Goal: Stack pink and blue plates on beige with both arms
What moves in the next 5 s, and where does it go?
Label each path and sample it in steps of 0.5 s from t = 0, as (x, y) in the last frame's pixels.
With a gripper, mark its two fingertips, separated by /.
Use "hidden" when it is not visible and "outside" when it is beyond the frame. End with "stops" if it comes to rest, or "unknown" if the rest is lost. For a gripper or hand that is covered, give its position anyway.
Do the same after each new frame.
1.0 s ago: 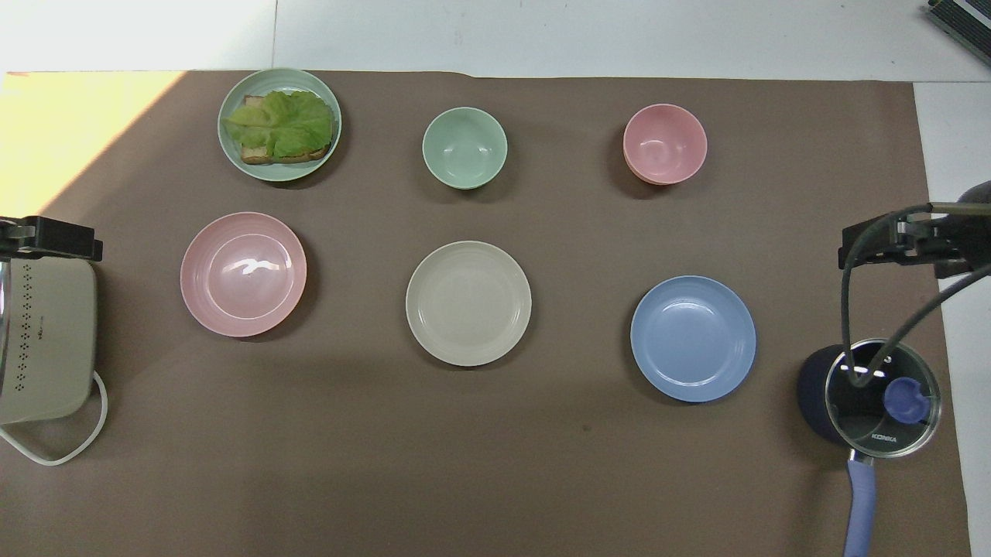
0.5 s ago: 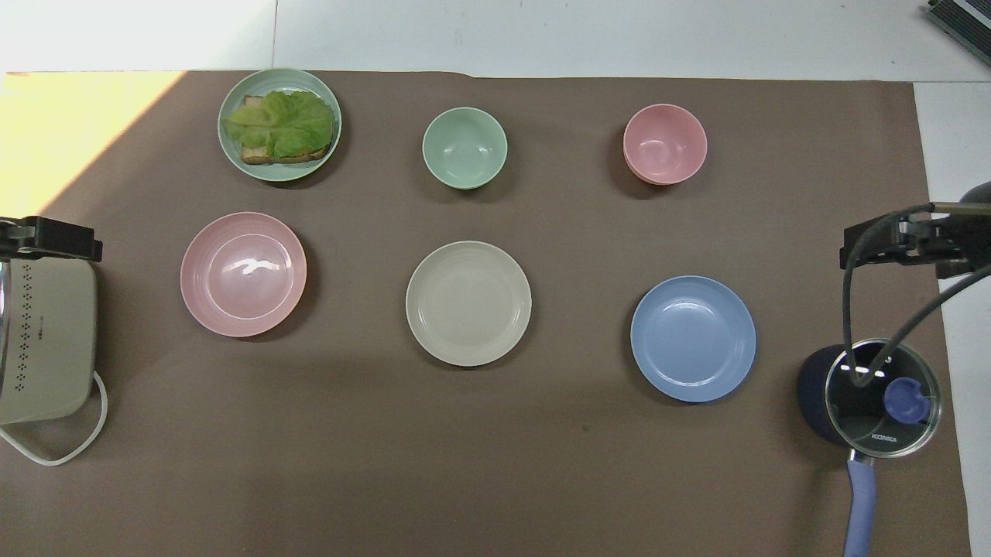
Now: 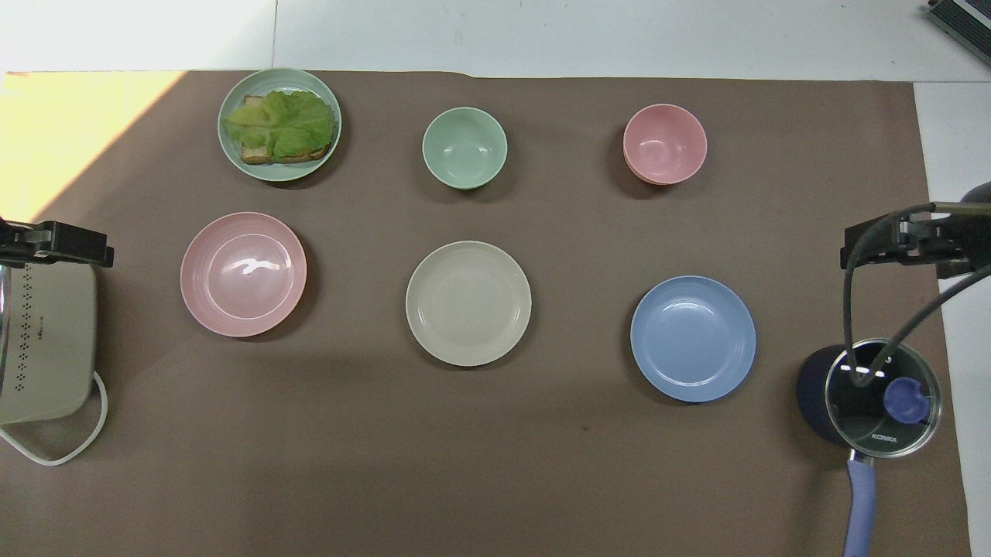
pink plate: (243, 274) (243, 274) (243, 274) (243, 274) (243, 274) (243, 274) (264, 298) (380, 302) (454, 306) (469, 303) (469, 303)
robot's left gripper: (103, 256)/(19, 258) (113, 261)/(33, 264) (146, 263)/(74, 267) (200, 273)/(142, 278) (217, 299)/(162, 311) (207, 308)/(182, 314) (197, 308)/(194, 309) (290, 301)/(287, 303) (411, 327)/(408, 328) (405, 303)/(368, 318) (246, 239)/(181, 247)
robot's right gripper: (940, 266)/(848, 258) (940, 266)/(849, 258) (940, 266)/(849, 258) (940, 266)/(849, 258) (945, 267)/(854, 257) (946, 267)/(854, 257) (946, 267)/(854, 257) (946, 267)/(855, 257) (946, 263)/(855, 254) (920, 256)/(835, 246) (811, 282)/(748, 275)

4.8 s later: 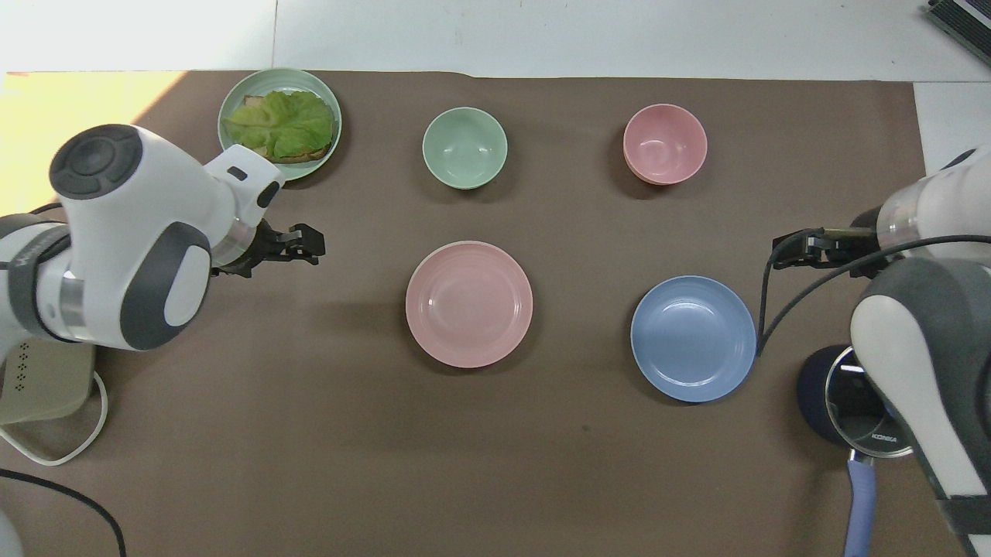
blue plate: (692, 337) (692, 337) (692, 337) (692, 337) (682, 327) (637, 307) (533, 302) (484, 307) (471, 306) stops
robot's left gripper: (312, 255)/(251, 268) (177, 237)/(101, 237) (150, 241)/(69, 239) stops
robot's right gripper: (853, 266)/(781, 260) (791, 303)/(737, 299) (779, 321)/(735, 318) (768, 330)/(731, 329) (739, 328)/(737, 328) (704, 301)/(702, 301) (592, 310)/(590, 310) (545, 314)/(543, 314) (536, 312)/(534, 312) (568, 301)/(526, 295) (747, 280)/(685, 265)

